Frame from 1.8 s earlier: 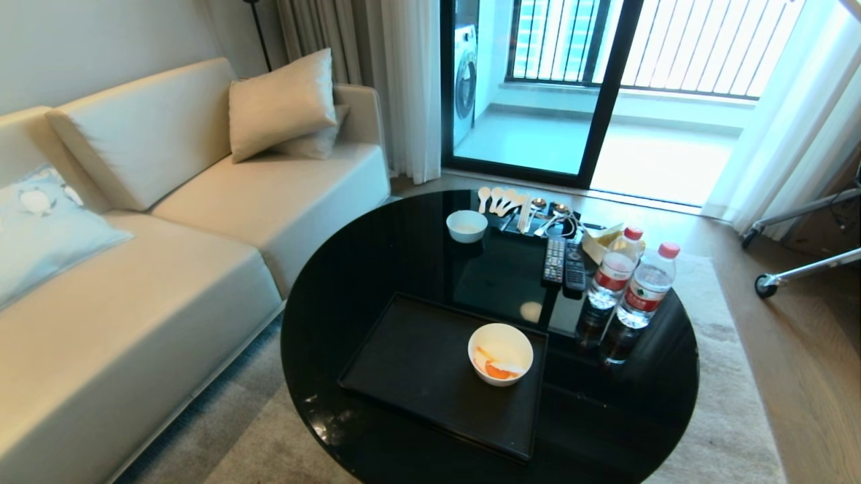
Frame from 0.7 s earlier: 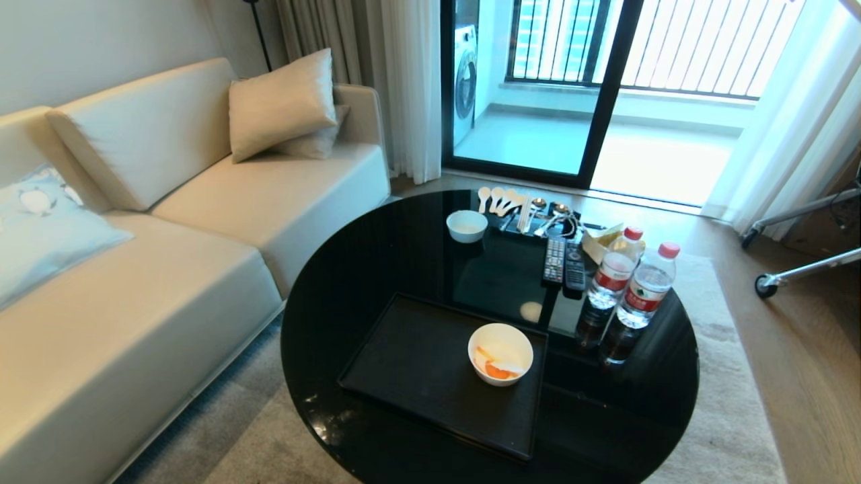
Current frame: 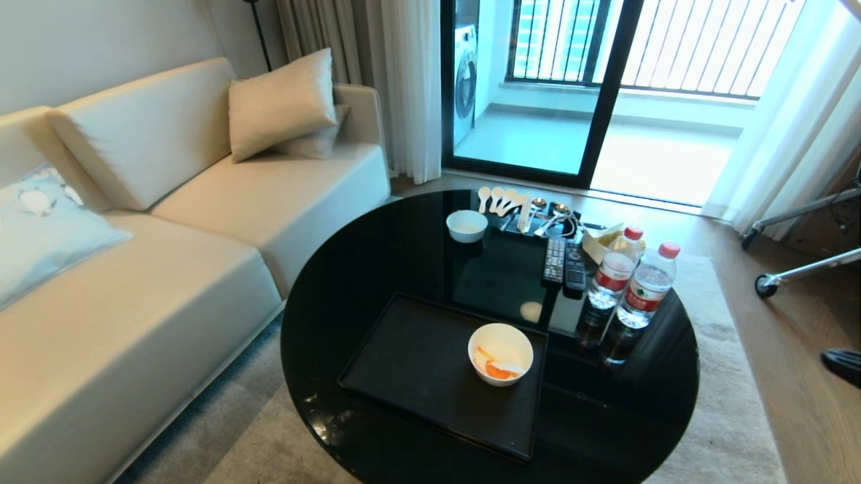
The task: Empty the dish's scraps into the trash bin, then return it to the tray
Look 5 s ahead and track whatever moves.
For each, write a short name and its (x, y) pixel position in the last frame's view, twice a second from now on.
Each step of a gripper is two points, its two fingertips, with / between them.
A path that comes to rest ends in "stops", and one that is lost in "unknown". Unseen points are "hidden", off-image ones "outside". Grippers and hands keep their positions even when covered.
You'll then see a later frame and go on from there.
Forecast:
robot's right gripper: (812, 355)/(813, 354) (624, 351)/(625, 350) (535, 342)/(536, 341) (514, 358)/(516, 357) (516, 355)/(531, 353) (512, 345)/(552, 342) (508, 348)/(556, 346) (504, 352)/(555, 351) (501, 352)/(552, 351) (503, 351)/(555, 351) (512, 349)/(550, 349)

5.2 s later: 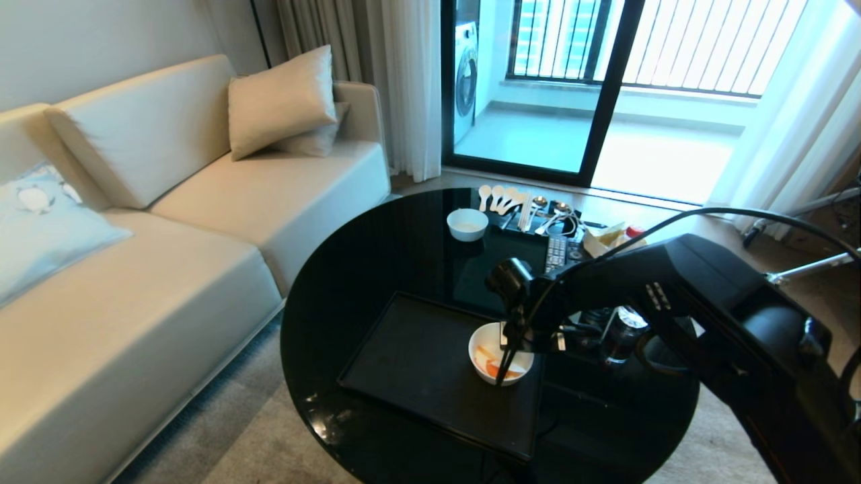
white bowl: (500, 354) (499, 345) (503, 347) (554, 347) (612, 347) (665, 393) (718, 439) (761, 477) (767, 481) (761, 476) (759, 473)
vegetable scraps: (499, 364) (489, 347) (492, 347) (542, 346) (599, 346) (640, 390) (682, 434) (717, 470) (721, 473) (716, 470) (714, 469)
robot's right gripper: (515, 346)/(542, 347) (526, 350)/(528, 350) (529, 352)/(531, 353) (562, 341)/(564, 341) (649, 353)/(652, 354) (744, 407)/(748, 408) (792, 475)/(796, 476) outside outside outside outside

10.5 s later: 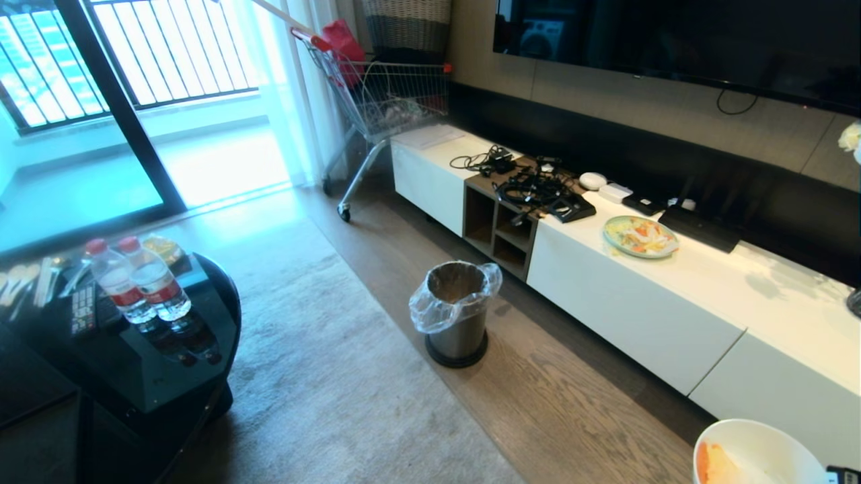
white bowl: (763, 475) (768, 477) (766, 476) (763, 477) (761, 476) (760, 476) (754, 462) (745, 445) (737, 429) (728, 411) (716, 387)
vegetable scraps: (718, 469) (724, 472) (721, 471) (719, 472) (717, 471) (716, 471) (716, 463) (714, 449) (709, 429) (701, 409) (690, 382)
robot's right gripper: outside outside outside outside outside outside outside (783, 453)/(787, 454) (774, 435)/(777, 436) (767, 425)/(771, 426) (753, 396)/(756, 397)

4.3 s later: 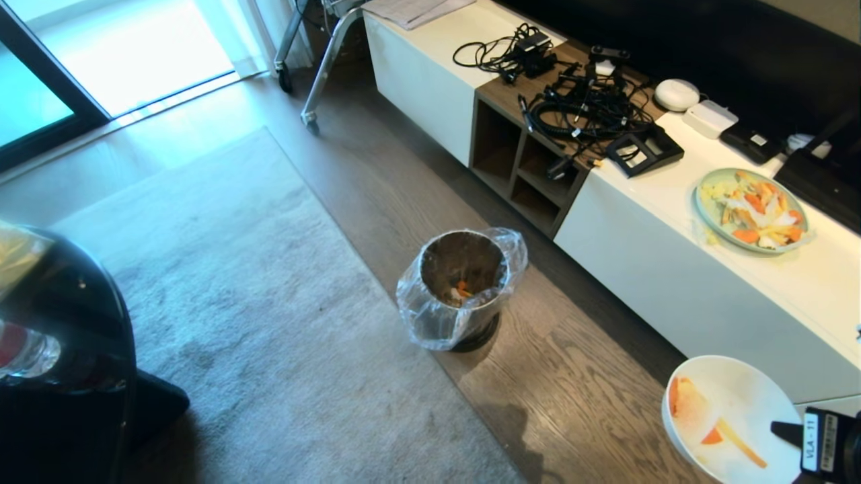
white bowl: (733, 422) (722, 398) (710, 375) (708, 373) (698, 351) (679, 297) (638, 244) (577, 192) (539, 149) (516, 125) (499, 126)
vegetable scraps: (706, 421) (695, 394) (685, 371) (683, 369) (674, 347) (654, 296) (614, 246) (558, 195) (521, 151) (499, 128) (484, 133)
robot's right gripper: (771, 428)/(774, 429) (760, 408)/(763, 409) (745, 377)/(749, 378) (742, 376)/(745, 376) (742, 373)/(745, 374) (728, 320)/(731, 320) (666, 226)/(669, 226) (598, 170)/(601, 169) (569, 125)/(572, 123) (559, 92)/(562, 91) (538, 95)/(541, 93)

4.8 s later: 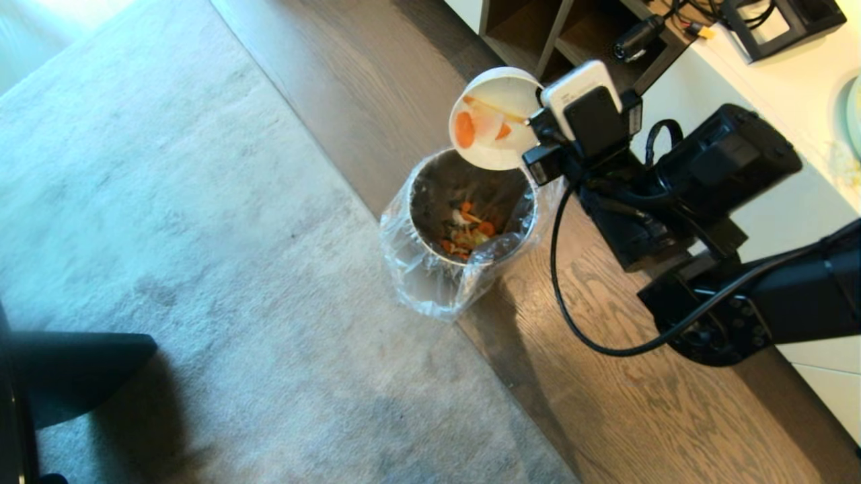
white bowl: (500, 120) (496, 135) (492, 151) (495, 118) (498, 86) (501, 59) (499, 48) (492, 30) (499, 17) (513, 6) (527, 4)
vegetable scraps: (484, 125) (483, 145) (482, 164) (481, 143) (480, 123) (479, 105) (476, 95) (467, 78) (472, 66) (480, 45) (490, 29)
robot's right gripper: (540, 91)/(543, 89) (531, 123)/(534, 121) (518, 119)/(520, 116) (506, 73)/(509, 70) (514, 48)/(516, 44) (534, 15)/(537, 11) outside outside outside outside outside

